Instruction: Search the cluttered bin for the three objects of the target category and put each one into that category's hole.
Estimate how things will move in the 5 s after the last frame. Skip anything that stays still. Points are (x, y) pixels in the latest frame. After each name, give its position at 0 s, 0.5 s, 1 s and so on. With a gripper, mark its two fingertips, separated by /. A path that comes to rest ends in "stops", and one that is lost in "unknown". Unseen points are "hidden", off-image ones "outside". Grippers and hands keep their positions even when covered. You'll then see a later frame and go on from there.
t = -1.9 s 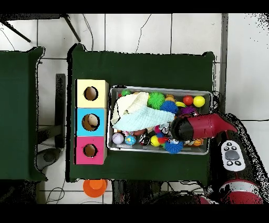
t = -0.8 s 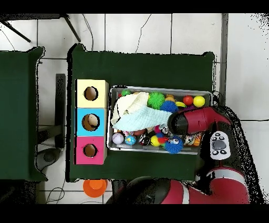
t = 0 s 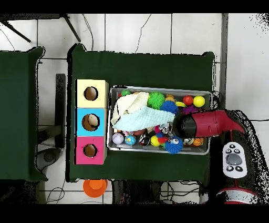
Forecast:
gripper: (198, 120)/(205, 115) (200, 122)/(207, 117) (195, 126)/(202, 121) (191, 127)/(198, 123) (187, 125)/(194, 121) (187, 125)/(193, 120) (189, 127)/(195, 121) (192, 128)/(198, 123) (193, 128)/(199, 123) (198, 126)/(198, 126) (198, 125)/(198, 125)

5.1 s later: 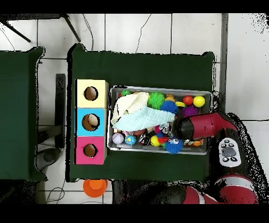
small yellow toy: hidden hidden hidden hidden hidden (131, 119) (116, 122) (98, 127) (84, 132) (77, 139) (77, 148)
gripper: (198, 125)/(198, 125) (197, 127)/(197, 127) (188, 124)/(188, 124) (170, 117)/(170, 117) (156, 116)/(156, 116) (136, 120)/(136, 120) (117, 122)/(117, 122) (101, 126)/(101, 126) (88, 131)/(88, 131) (80, 140)/(80, 140) (81, 147)/(81, 147)

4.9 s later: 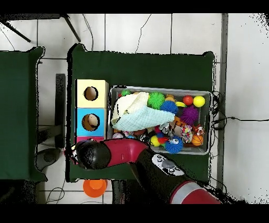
small yellow toy: (77, 148) (79, 148) (81, 149) (85, 150) (89, 148) (90, 148) (89, 149) (88, 149) hidden hidden hidden
gripper: (80, 146)/(80, 146) (84, 146)/(84, 146) (86, 148)/(86, 148) (89, 151)/(89, 151) (94, 147)/(94, 147) (93, 147)/(93, 147) (91, 148)/(91, 148) (90, 149)/(90, 149) (87, 151)/(93, 147) stops

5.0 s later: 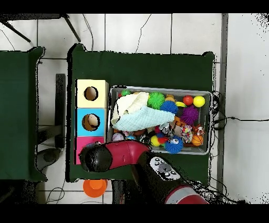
gripper: (87, 152)/(93, 147) (87, 152)/(94, 146) (93, 144)/(100, 138) (111, 137)/(118, 132) (141, 133)/(149, 129) (172, 135)/(181, 132) (186, 128)/(194, 126) (187, 118)/(195, 114) (198, 114)/(204, 107) (207, 108)/(212, 101) (207, 108)/(213, 101)

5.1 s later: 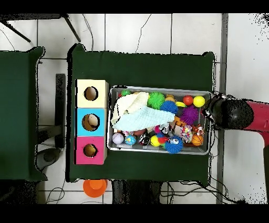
gripper: (208, 109)/(214, 102) (208, 109)/(213, 103) (207, 110)/(212, 103) (201, 109)/(207, 103) (193, 104)/(198, 98) (187, 106)/(192, 100) (183, 108)/(187, 101) (182, 105)/(186, 98) (190, 104)/(195, 97) (200, 107)/(205, 100) (201, 112)/(205, 105)

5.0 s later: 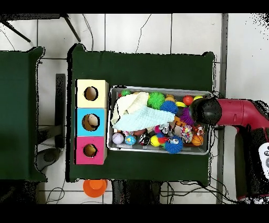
gripper: (201, 112)/(206, 105) (198, 115)/(203, 109) (196, 119)/(200, 113) (192, 124)/(196, 117) (190, 126)/(194, 120) (196, 126)/(200, 119) (203, 129)/(207, 122) (204, 130)/(208, 124) (203, 132)/(207, 125) (201, 134)/(205, 127) (201, 133)/(205, 127)

